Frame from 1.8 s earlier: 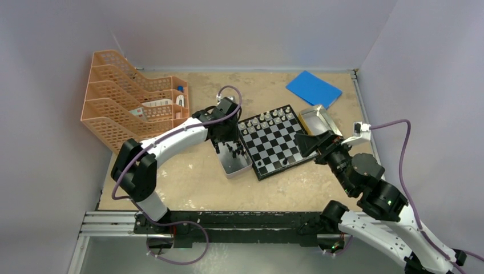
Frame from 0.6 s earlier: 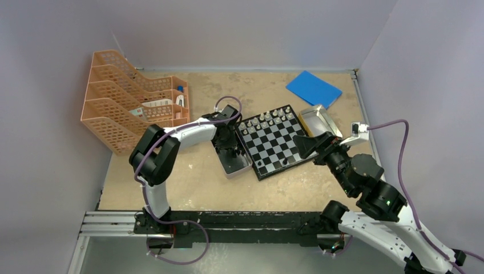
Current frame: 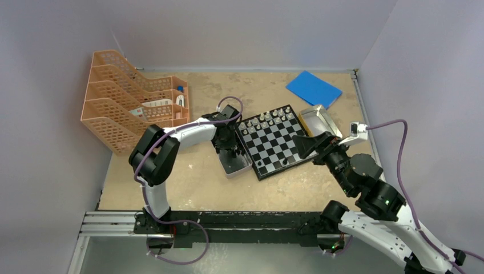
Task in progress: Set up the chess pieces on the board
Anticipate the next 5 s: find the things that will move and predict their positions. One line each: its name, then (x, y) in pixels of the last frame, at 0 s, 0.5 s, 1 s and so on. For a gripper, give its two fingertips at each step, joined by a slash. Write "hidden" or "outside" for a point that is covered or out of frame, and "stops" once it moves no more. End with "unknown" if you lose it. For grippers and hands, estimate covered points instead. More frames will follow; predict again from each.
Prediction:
robot's left gripper: (228, 149)/(232, 148) (229, 144)/(233, 144) (237, 142)/(240, 144) (240, 150)/(242, 153) (243, 153)/(243, 157) (243, 153)/(244, 157) (243, 154)/(243, 158) (243, 154)/(243, 159) (240, 151)/(242, 161) (228, 150)/(236, 162) (217, 158)/(228, 170)
robot's right gripper: (293, 135)/(310, 138) (276, 140)/(294, 141) (256, 143)/(269, 143) (253, 127)/(259, 126) (242, 143)/(247, 142) (241, 151)/(244, 150) (241, 153)/(244, 152) (242, 151)/(244, 151) (249, 142)/(250, 142) (277, 129)/(278, 129) (290, 139)/(291, 139)

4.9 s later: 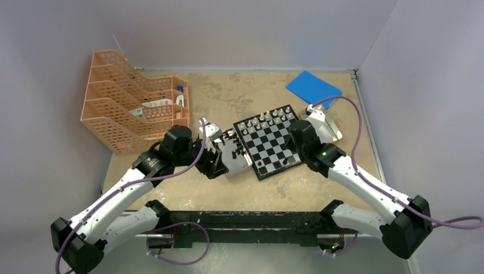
robot's right gripper: (289, 137)/(291, 137) (293, 148)/(294, 148) (299, 155)/(300, 156) (301, 154)/(302, 155) (300, 152)/(301, 152) (300, 151)/(301, 151) (301, 153)/(302, 154) (301, 153)/(302, 154) (300, 153)/(302, 154) (298, 150)/(301, 152) (299, 142)/(304, 145)

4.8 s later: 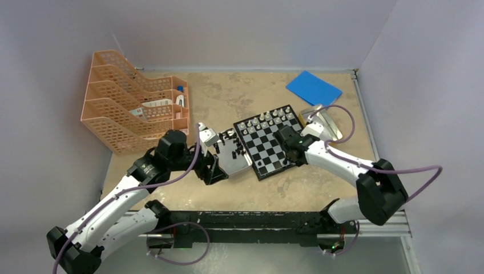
robot's left gripper: (219, 162)/(228, 175) (224, 151)/(231, 155) (230, 141)/(237, 142) (222, 139)/(229, 140) (221, 138)/(227, 138) (222, 139)/(227, 139) (224, 140)/(226, 141) (225, 143)/(229, 144) (229, 147)/(234, 151) (230, 147)/(234, 151) (230, 152)/(234, 155)
robot's right gripper: (300, 151)/(303, 153) (295, 123)/(302, 127) (292, 124)/(299, 126) (290, 127)/(297, 128) (288, 128)/(295, 128) (287, 128)/(294, 128) (286, 128)/(293, 128) (281, 131)/(288, 131) (280, 131)/(286, 131) (282, 132)/(289, 132) (285, 133)/(292, 132)

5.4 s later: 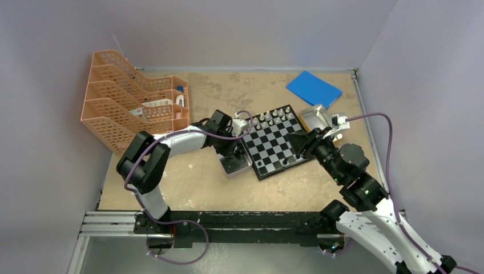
robot's left gripper: (230, 153)/(233, 155) (229, 151)/(232, 152) (236, 159)/(238, 160) (238, 165)/(239, 166) (238, 165)/(239, 167) (240, 165)/(241, 166) (237, 160)/(239, 162) (231, 139)/(236, 145) (236, 139)/(241, 146) (238, 143)/(241, 146) (239, 144)/(241, 146)
robot's right gripper: (287, 133)/(293, 133) (277, 136)/(283, 135) (260, 144)/(267, 136) (243, 157)/(245, 144) (243, 163)/(243, 150) (239, 168)/(238, 155) (237, 160)/(237, 159) (236, 156)/(236, 155) (236, 152)/(236, 151) stops

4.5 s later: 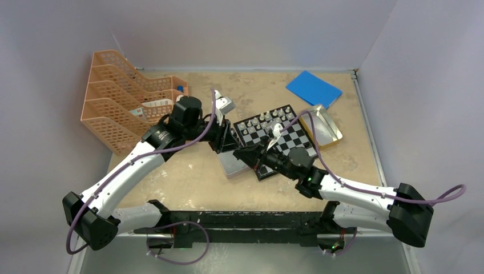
robot's left gripper: (238, 143)/(241, 146) (239, 144)/(241, 147) (238, 145)/(240, 147) (241, 141)/(242, 143) (262, 143)/(264, 145) (280, 161)/(282, 163) (285, 151)/(286, 153) (294, 147)/(295, 149) (294, 151)/(296, 153) stops
robot's right gripper: (234, 151)/(235, 150) (236, 150)/(236, 150) (237, 150)/(237, 150) (242, 151)/(253, 144) (280, 137)/(294, 132) (316, 135)/(326, 133) (315, 135)/(325, 135) (318, 135)/(327, 134) stops

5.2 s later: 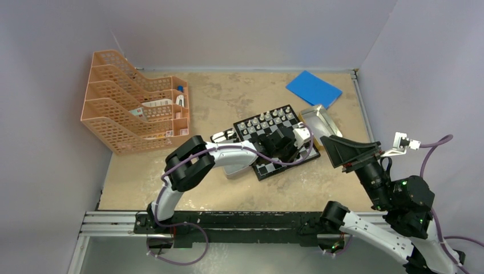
robot's left gripper: (294, 154)/(296, 156) (294, 154)/(296, 156) (294, 154)/(296, 157) (295, 152)/(299, 159) (286, 135)/(291, 139) (246, 144)/(249, 145) (237, 151)/(240, 152) (236, 156)/(240, 157) (236, 156)/(237, 157) (233, 148)/(235, 149) (229, 151)/(237, 153)
robot's right gripper: (322, 135)/(330, 134) (322, 135)/(330, 134) (322, 135)/(330, 133) (320, 135)/(328, 133) (315, 134)/(324, 134) (295, 138)/(307, 136) (290, 138)/(302, 136) (290, 138)/(302, 135) (282, 141)/(296, 137) (268, 147)/(283, 144) (263, 149)/(279, 145)

